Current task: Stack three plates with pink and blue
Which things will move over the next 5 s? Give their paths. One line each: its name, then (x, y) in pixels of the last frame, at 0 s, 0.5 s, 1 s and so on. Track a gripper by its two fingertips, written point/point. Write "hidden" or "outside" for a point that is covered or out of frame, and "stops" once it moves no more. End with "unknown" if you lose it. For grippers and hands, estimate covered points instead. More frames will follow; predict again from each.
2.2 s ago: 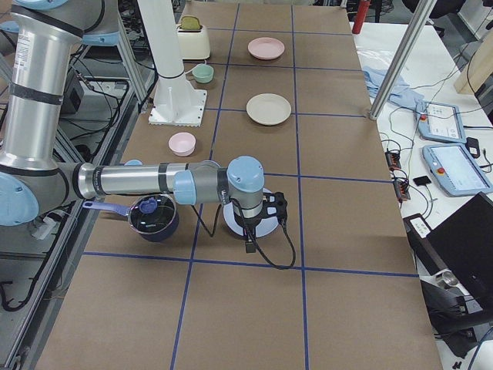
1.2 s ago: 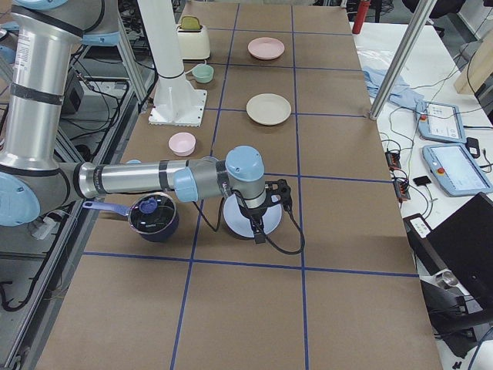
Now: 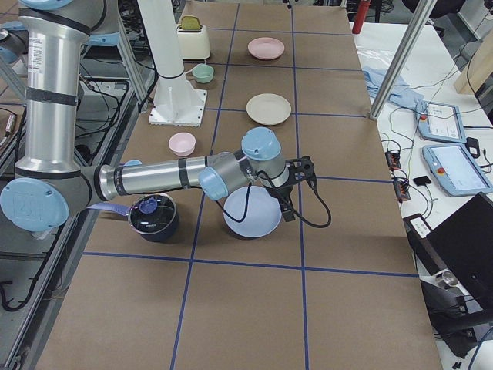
pink plate: (266, 48) (266, 48) (266, 48) (267, 46) (268, 43) (273, 39) (276, 61) (275, 84) (272, 95) (268, 107) (268, 109)
robot's left gripper: (297, 6)/(291, 12) (286, 28)/(281, 34) (278, 41)/(274, 45) (275, 45)/(274, 46) (273, 41)/(273, 41) (283, 33)/(283, 33) (290, 48)/(290, 48) (278, 81)/(278, 81) (274, 93)/(274, 93) (275, 94)/(274, 95) (280, 78)/(276, 83)

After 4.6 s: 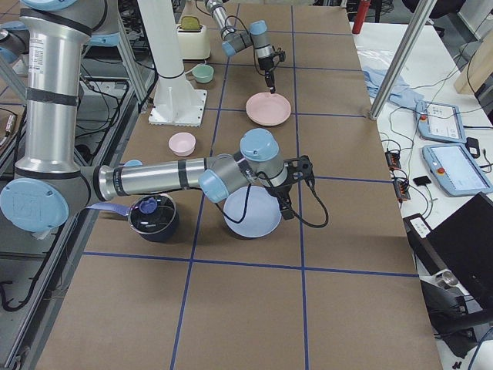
blue plate: (253, 211) (253, 211) (253, 211) (253, 211) (253, 211) (260, 195) (272, 168) (285, 140) (287, 116) (280, 104) (273, 106)
robot's left gripper: (275, 93)/(274, 95) (282, 75)/(277, 79) (294, 43)/(285, 49) (297, 31)/(287, 37) stops
robot's right gripper: (286, 191)/(291, 215) (281, 193)/(286, 217) (267, 199)/(268, 222) (256, 220)/(256, 241) (251, 228)/(252, 243) (250, 237)/(250, 240) (264, 218)/(264, 219) (286, 168)/(286, 169) (287, 129)/(287, 130) (275, 117)/(274, 118) (269, 118)/(269, 119)

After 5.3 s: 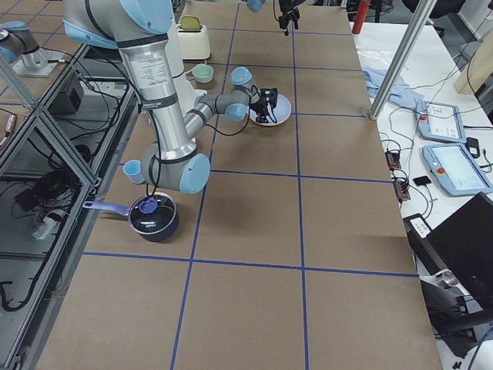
robot's left gripper: (297, 32)/(288, 38) (297, 32)/(288, 38) (298, 26)/(289, 33) (301, 4)/(291, 13) outside outside outside/(275, 1) stops
robot's right gripper: (268, 117)/(267, 123) (278, 110)/(275, 125) (299, 124)/(300, 140) (301, 180)/(309, 201) (273, 230)/(280, 255) (274, 234)/(280, 260) (270, 239)/(273, 267) stops

